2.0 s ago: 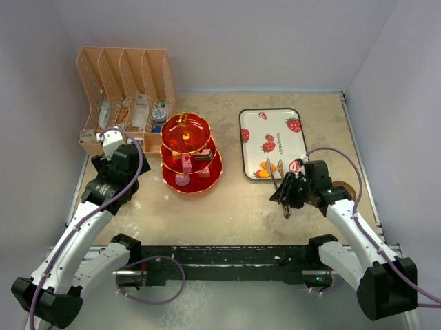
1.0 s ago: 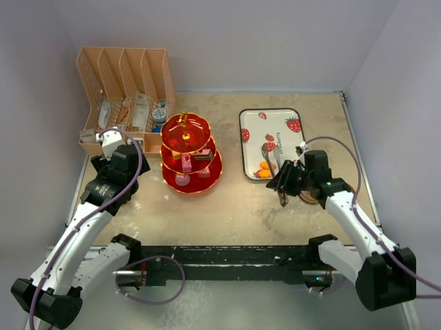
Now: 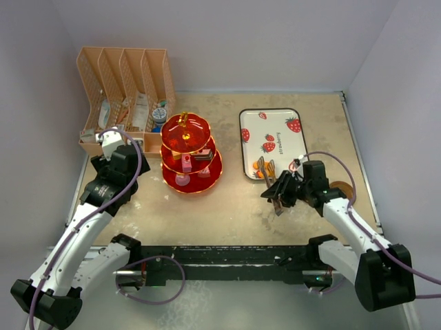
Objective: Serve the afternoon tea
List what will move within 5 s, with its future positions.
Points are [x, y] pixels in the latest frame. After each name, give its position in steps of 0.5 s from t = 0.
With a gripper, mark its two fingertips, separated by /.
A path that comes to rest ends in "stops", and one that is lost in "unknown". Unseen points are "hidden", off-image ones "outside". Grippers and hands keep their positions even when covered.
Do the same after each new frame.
metal tongs: [271, 186] [271, 176] [274, 176] [272, 184] stops
robot's right gripper: [262, 195]/[267, 199] [259, 185]/[265, 188] [267, 188]/[273, 190] [263, 193]/[269, 196] [263, 193]/[269, 196] [263, 186]/[270, 189] [265, 191]/[271, 194] stops

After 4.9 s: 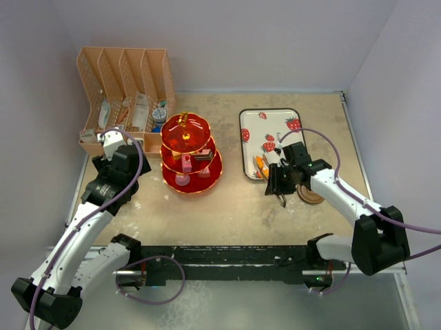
metal tongs: [271, 181] [271, 177] [270, 172] [271, 169] [272, 167] [274, 165] [274, 154] [274, 149] [273, 143] [265, 136] [246, 140]
orange fish-shaped pastry: [260, 162] [259, 156] [259, 150] [260, 145] [263, 143] [266, 140] [266, 125] [265, 120] [263, 111] [250, 104] [227, 108]
robot's right gripper: [266, 193]/[274, 193] [266, 193]/[272, 193] [266, 186]/[271, 186] [265, 183]/[269, 183] [266, 182]/[270, 182] [267, 180]/[272, 181] [267, 167]/[272, 168] [267, 163]/[272, 164] [266, 157]/[271, 158] [260, 153]/[264, 154] [233, 160]/[237, 160]

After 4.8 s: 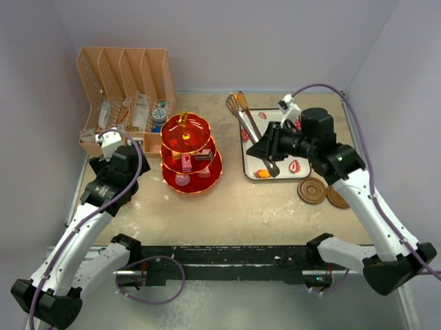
metal tongs: [254, 133] [234, 150] [217, 168] [205, 166] [203, 165] [208, 166] [227, 172] [252, 181] [275, 189] stops
orange fish-shaped pastry: [237, 101] [213, 119] [191, 140] [183, 138] [178, 138] [175, 140] stops
robot's right gripper: [248, 152]/[252, 151] [226, 165]/[230, 164] [214, 188]/[218, 186] [202, 184]/[206, 183] [194, 180]/[201, 179] [199, 179]/[205, 178] [216, 181]/[221, 180] [263, 176]/[269, 176] [267, 200]/[272, 201] [264, 197]/[270, 198] [269, 197]/[275, 199]

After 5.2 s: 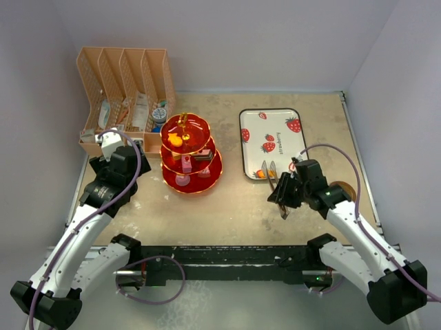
metal tongs: [276, 190] [280, 190] [276, 197] [269, 192] [266, 184] [269, 184] [269, 187] [268, 189] [268, 190] [270, 188] [271, 186]
orange fish-shaped pastry: [265, 174] [265, 174] [265, 174] [260, 172] [253, 169] [254, 171] stops
robot's right gripper: [269, 199]/[275, 201] [271, 199]/[277, 202] [267, 206]/[273, 209] [260, 200]/[267, 203] [258, 191]/[265, 193] [264, 193]/[271, 195] [262, 198]/[269, 201] [261, 198]/[267, 201] [259, 200]/[266, 203] [258, 199]/[265, 202] [264, 195]/[271, 197]

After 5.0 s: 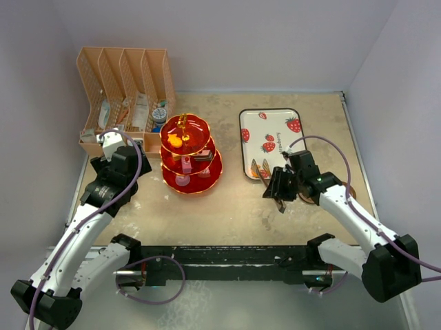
metal tongs: [271, 186] [271, 187] [271, 186] [271, 184] [269, 181] [257, 169] [246, 157] [237, 156] [229, 157] [220, 157] [220, 154]
orange fish-shaped pastry: [257, 169] [257, 169] [258, 167] [259, 164] [257, 159] [240, 143] [223, 127] [214, 129] [206, 132] [198, 135] [195, 135]
robot's right gripper: [264, 195]/[271, 197] [265, 198]/[272, 199] [263, 199]/[271, 200] [265, 198]/[272, 198] [266, 190]/[271, 191] [257, 174]/[262, 174] [241, 171]/[245, 171] [231, 174]/[235, 173] [223, 173]/[228, 172] [218, 171]/[222, 170] [215, 168]/[222, 167]

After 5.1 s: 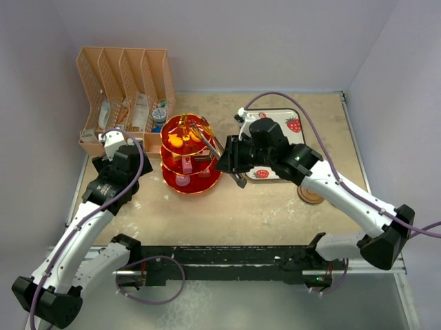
metal tongs: [220, 153] [241, 142] [263, 141] [269, 147] [266, 149] [266, 154] stops
round wooden coaster: [311, 190] [311, 190] [311, 190] [311, 190] [311, 190] [311, 190] [311, 190] [311, 190] [304, 194] [278, 207] [246, 227]
robot's right gripper: [216, 166]/[222, 166] [239, 150]/[246, 149] [267, 155]/[274, 156] [262, 155]/[268, 156] [259, 157]/[268, 158] [260, 165]/[271, 166] [269, 152]/[285, 155] [303, 178]/[315, 187] [295, 183]/[305, 191] [270, 202]/[277, 206] [236, 224]/[243, 225]

